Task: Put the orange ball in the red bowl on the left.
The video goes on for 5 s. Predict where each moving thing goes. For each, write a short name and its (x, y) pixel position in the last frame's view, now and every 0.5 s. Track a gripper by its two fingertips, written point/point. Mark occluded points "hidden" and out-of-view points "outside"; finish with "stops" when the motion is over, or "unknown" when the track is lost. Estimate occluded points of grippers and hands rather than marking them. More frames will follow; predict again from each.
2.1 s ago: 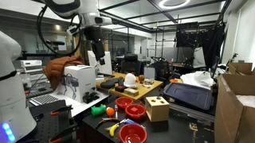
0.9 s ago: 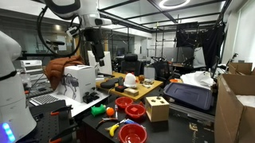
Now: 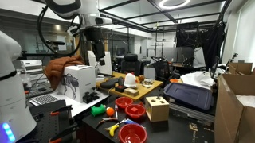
gripper: (104, 65)/(99, 61) (109, 65)/(103, 62) (118, 72)/(112, 69) (123, 83)/(116, 79) (120, 94)/(112, 89) (116, 98)/(107, 93) (116, 104)/(105, 101) (118, 104)/(108, 102) (116, 107)/(105, 105) (111, 112)/(101, 109) (115, 110)/(105, 107)

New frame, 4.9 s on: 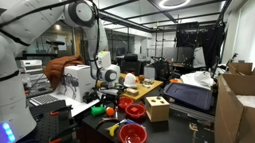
orange ball: (110, 112) (110, 112) (110, 112) (110, 111) (111, 111) (113, 110) (114, 109) (115, 108) stops
gripper: (114, 110)/(104, 107) (116, 113)/(107, 110) (114, 113)/(105, 109) (113, 112)/(103, 108) (114, 111)/(105, 109) (116, 112)/(107, 110) (117, 113)/(109, 112) (118, 112)/(113, 112) (122, 111)/(112, 109) (123, 110)/(114, 109) (124, 107)/(115, 106)

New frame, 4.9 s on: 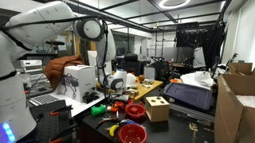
orange ball: (115, 107) (114, 107) (115, 107) (115, 107) (115, 107) (115, 107) (115, 107) (116, 107) (119, 105) (122, 104) (124, 103)
gripper: (124, 107)/(115, 106) (124, 107)/(114, 105) (122, 108)/(113, 105) (121, 107)/(113, 104) (120, 107)/(112, 104) (117, 109)/(111, 105) (116, 108)/(113, 107) (116, 108)/(114, 107) (121, 106)/(119, 105) (124, 104)/(121, 104) (125, 102)/(123, 102)

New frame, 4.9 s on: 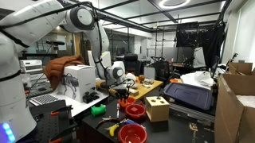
orange ball: (124, 103) (124, 103) (123, 102) (124, 101) (125, 100) (125, 99) (123, 101) (123, 98) (124, 99) (127, 99) (128, 100)
gripper: (125, 103)/(123, 103) (126, 101)/(123, 101) (125, 102)/(123, 102) (126, 99)/(124, 99) (128, 95)/(126, 96) (127, 98)/(124, 98) (123, 99)/(121, 99) (123, 97)/(121, 97) (125, 97)/(123, 97) (128, 95)/(126, 95) (130, 96)/(126, 96)

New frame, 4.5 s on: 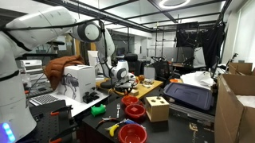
gripper: (128, 95)/(126, 95) (131, 96)/(126, 96) (133, 97)/(125, 97) (132, 98)/(124, 99) (130, 101)/(121, 102) (127, 103)/(118, 104) (126, 104)/(117, 106) (127, 103)/(118, 105) (132, 101)/(122, 101) (138, 93)/(127, 93) (135, 80)/(125, 80)

